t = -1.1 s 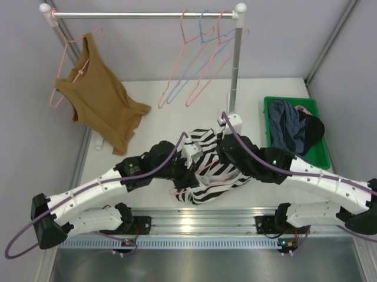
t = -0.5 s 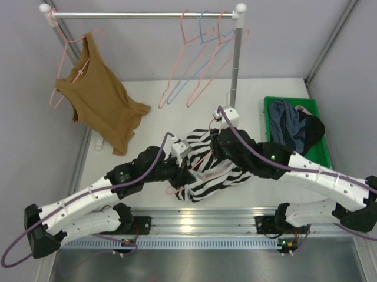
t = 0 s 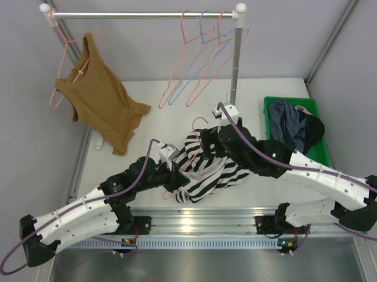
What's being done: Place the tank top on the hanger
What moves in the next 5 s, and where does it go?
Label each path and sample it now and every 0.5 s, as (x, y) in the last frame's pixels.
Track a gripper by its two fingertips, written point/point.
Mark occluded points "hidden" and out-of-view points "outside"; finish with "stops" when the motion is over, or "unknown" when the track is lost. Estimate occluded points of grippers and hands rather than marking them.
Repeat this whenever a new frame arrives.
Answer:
black-and-white striped tank top: (209, 168) (204, 166) (198, 162) (177, 146) (159, 128) (146, 109) (136, 96) (130, 95) (129, 99) (127, 103) (125, 104)
pink wire hanger: (195, 159) (186, 155) (176, 150) (156, 131) (138, 105) (124, 80) (113, 59) (104, 50) (103, 56) (99, 61) (98, 62)
robot's left gripper: (188, 179)/(189, 179) (181, 177)/(181, 177) (169, 173)/(169, 174) (150, 152)/(150, 152) (133, 124)/(133, 124) (120, 104)/(121, 104) (111, 82)/(112, 82) (100, 71)/(101, 71) (102, 81)/(102, 81) (95, 86)/(100, 85) (86, 86)/(98, 84)
robot's right gripper: (202, 144)/(223, 136) (206, 139)/(231, 131) (212, 136)/(237, 128) (216, 135)/(241, 128) (219, 134)/(245, 126) (219, 135)/(245, 126) (220, 135)/(245, 124) (217, 135)/(243, 124) (213, 137)/(238, 125) (211, 137)/(236, 125) (210, 138)/(235, 126)

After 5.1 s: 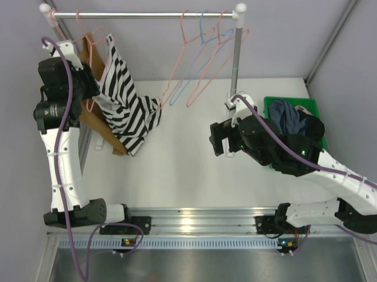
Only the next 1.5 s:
robot's left gripper: (82, 86)/(94, 83) (88, 84)/(100, 82) (134, 128)/(142, 127) (145, 152)/(153, 152)
robot's right gripper: (210, 138)/(235, 126) (210, 140)/(234, 128) (221, 148)/(245, 139) (226, 156)/(250, 149)

